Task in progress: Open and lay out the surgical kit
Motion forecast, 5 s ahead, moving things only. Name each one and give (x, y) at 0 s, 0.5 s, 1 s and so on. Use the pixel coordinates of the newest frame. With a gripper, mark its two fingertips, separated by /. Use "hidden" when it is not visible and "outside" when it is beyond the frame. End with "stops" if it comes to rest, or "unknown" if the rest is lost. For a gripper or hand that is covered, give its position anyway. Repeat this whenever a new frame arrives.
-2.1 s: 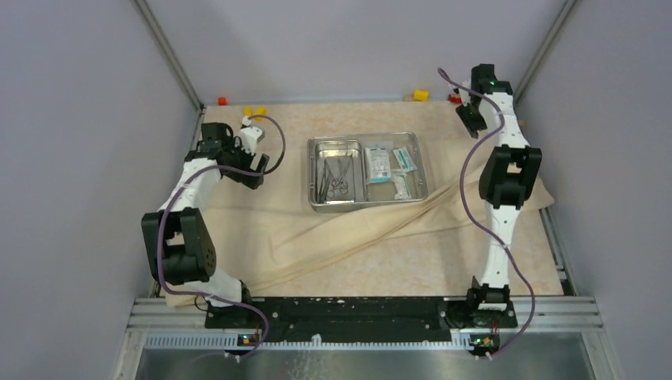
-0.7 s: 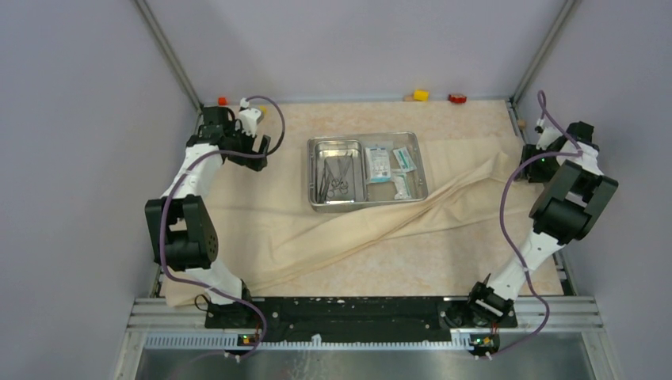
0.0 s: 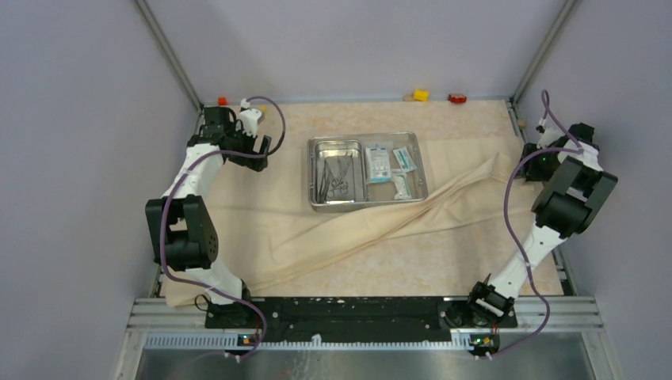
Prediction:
cream wrapping cloth: (352, 208) (352, 208) (352, 208) (354, 209) (358, 210) (360, 211) (362, 212) (364, 214) (367, 218) stops
robot's left gripper: (243, 155)/(267, 164) (243, 155)/(267, 164) (243, 155)/(267, 164) (243, 155)/(267, 166) (240, 179)/(258, 201) (244, 222)/(248, 252) (249, 243)/(245, 272) (247, 258)/(242, 284) (227, 260)/(219, 283) (219, 261)/(210, 286) (222, 229)/(216, 257)
robot's right gripper: (513, 177)/(525, 180) (514, 176)/(516, 176) (524, 173)/(524, 173) (550, 213)/(551, 213) (562, 263)/(563, 262) (585, 269)/(586, 268) (586, 265)/(587, 265) (579, 258)/(580, 258) (583, 262)/(584, 261) (574, 277)/(575, 275) (576, 261)/(592, 243)

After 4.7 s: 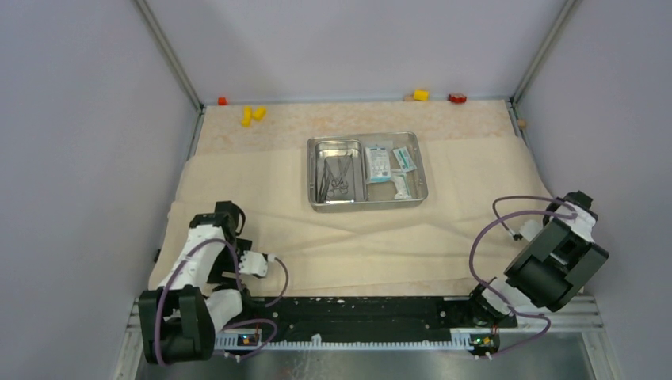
robot's left gripper: (218, 258)/(209, 284) (232, 218)/(233, 245) (239, 192)/(254, 213) (240, 186)/(257, 204) (241, 189)/(258, 206) (246, 194)/(259, 214) (243, 165)/(262, 177) (244, 169)/(263, 177) (254, 172)/(257, 173) (258, 169)/(258, 169) (260, 160)/(260, 160)
robot's right gripper: (573, 280)/(578, 274) (556, 248)/(571, 231) (474, 253)/(478, 236) (448, 256)/(448, 248) (442, 259)/(442, 255) (443, 254)/(442, 252) (444, 205)/(449, 193) (448, 168)/(461, 162) (447, 169)/(453, 167) (448, 165)/(449, 165) (449, 158)/(449, 158)

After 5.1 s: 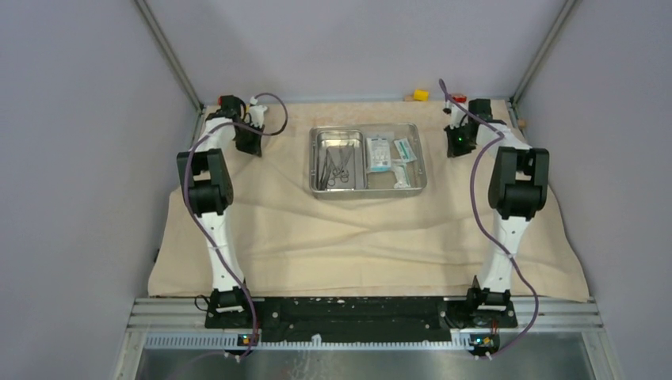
steel tray with instruments and packets: (368, 161) (368, 154) (366, 152) (365, 150) stops
robot's left gripper: (260, 156)/(260, 156) (260, 151)/(260, 151) (260, 148)/(260, 148) (259, 146)/(259, 146) (258, 144)/(258, 144) (256, 141)/(256, 141) (246, 139)/(256, 141) (222, 148)/(245, 154) (204, 172)/(230, 180) (227, 206)/(246, 227) (222, 190)/(244, 204)
robot's right gripper: (449, 156)/(449, 156) (449, 153)/(449, 153) (450, 151)/(451, 151) (450, 149)/(450, 149) (448, 148)/(449, 148) (446, 146)/(446, 146) (448, 145)/(448, 145) (454, 144)/(468, 140) (457, 177)/(473, 166) (427, 246)/(428, 230) (391, 270)/(389, 261)

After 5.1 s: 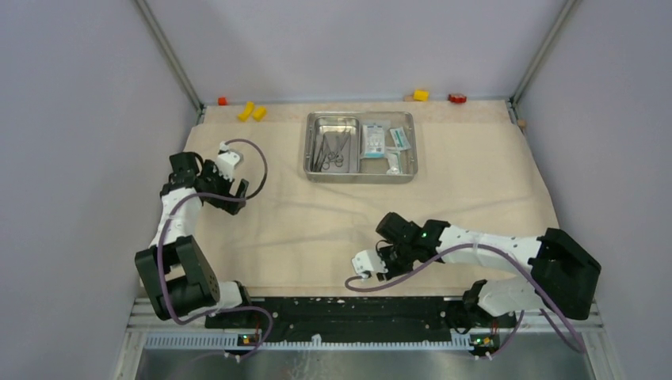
robot's left gripper: (222, 190)/(245, 203) (222, 190)/(244, 201) (219, 199)/(239, 214) (216, 221)/(232, 242) (218, 241)/(232, 263) (215, 245)/(226, 270) (210, 255)/(219, 282) (210, 244)/(219, 271) (203, 223)/(221, 244) (198, 245)/(215, 266) (188, 254)/(205, 277)
robot's right gripper: (389, 273)/(387, 265) (388, 281)/(386, 278) (395, 296)/(394, 294) (413, 262)/(413, 259) (466, 258)/(466, 255) (482, 273)/(482, 270) (492, 279)/(492, 276) (496, 246)/(497, 241) (518, 252)/(520, 248) (527, 263)/(529, 259) (533, 265)/(535, 262)

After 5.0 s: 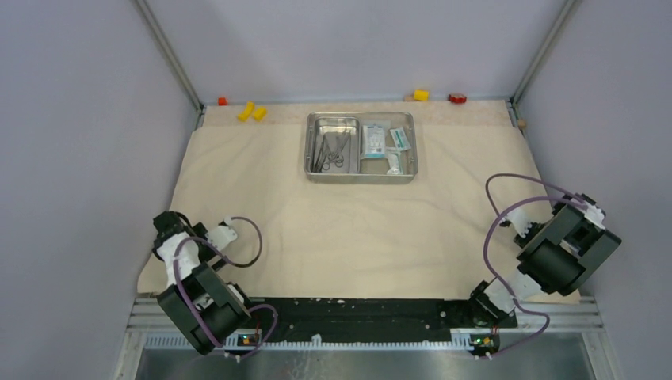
robot's left gripper: (188, 255)/(204, 278) (185, 267)/(199, 291) (182, 274)/(196, 299) (175, 260)/(192, 284) (162, 254)/(180, 275) (149, 277)/(165, 298) (144, 260)/(162, 283) (191, 200)/(213, 215) (195, 202)/(218, 209) (192, 197)/(216, 206) (189, 207)/(214, 219)
robot's right gripper: (533, 265)/(535, 261) (527, 245)/(530, 241) (522, 240)/(525, 235) (518, 235)/(521, 230) (516, 234)/(518, 230) (517, 233)/(520, 230) (513, 222)/(516, 219) (492, 192)/(496, 189) (497, 178)/(501, 177) (503, 177)/(506, 176) (501, 189)/(506, 186)

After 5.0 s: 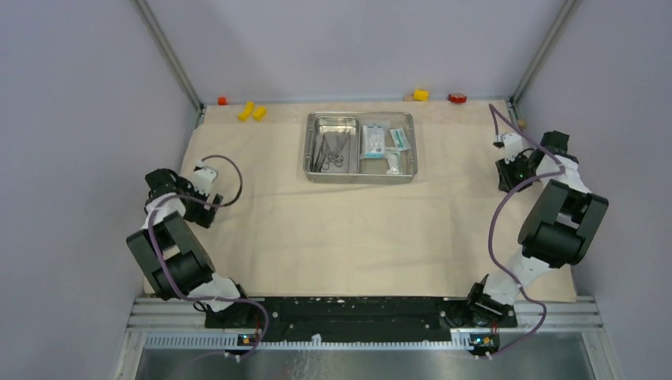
robot's left gripper: (189, 207)/(213, 219) (205, 236)/(227, 251) (206, 238)/(225, 258) (201, 249)/(218, 272) (205, 246)/(222, 269) (208, 210)/(231, 224) (205, 214)/(227, 225) (201, 209)/(223, 222) (222, 157)/(243, 164) (223, 152)/(246, 156) (218, 151)/(241, 155)
robot's right gripper: (500, 189)/(505, 186) (484, 242)/(487, 238) (491, 252)/(493, 249) (498, 256)/(500, 253) (509, 258)/(511, 254) (513, 273)/(515, 269) (520, 277)/(522, 274) (523, 271)/(526, 266) (493, 197)/(497, 193) (493, 160)/(498, 159) (500, 165)/(504, 164)

